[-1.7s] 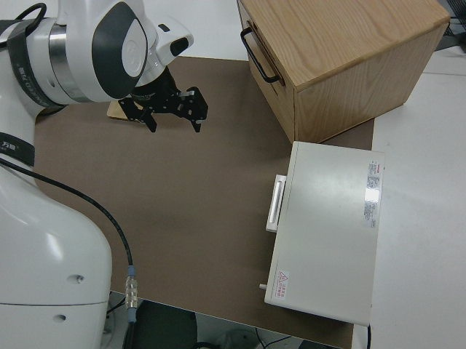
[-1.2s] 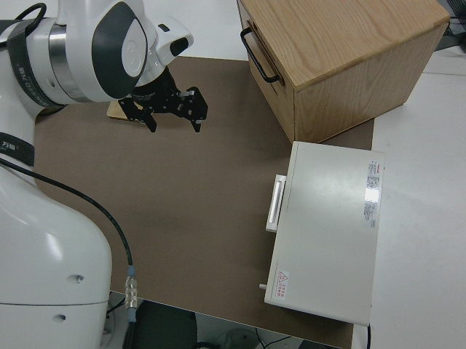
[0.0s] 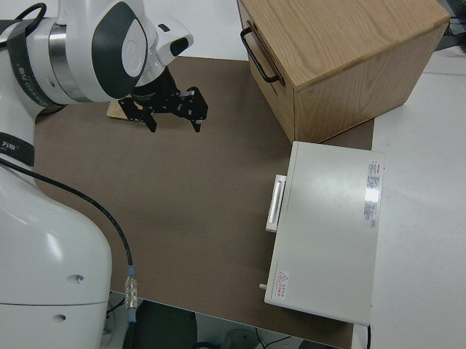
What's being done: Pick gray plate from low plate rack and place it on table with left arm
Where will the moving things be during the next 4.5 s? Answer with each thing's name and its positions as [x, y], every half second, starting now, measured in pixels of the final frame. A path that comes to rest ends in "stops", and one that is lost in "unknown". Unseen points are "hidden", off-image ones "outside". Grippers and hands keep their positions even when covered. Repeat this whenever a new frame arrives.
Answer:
gray plate: hidden hidden hidden [33, 177] [36, 180] [41, 185] [44, 187] [47, 189] stops

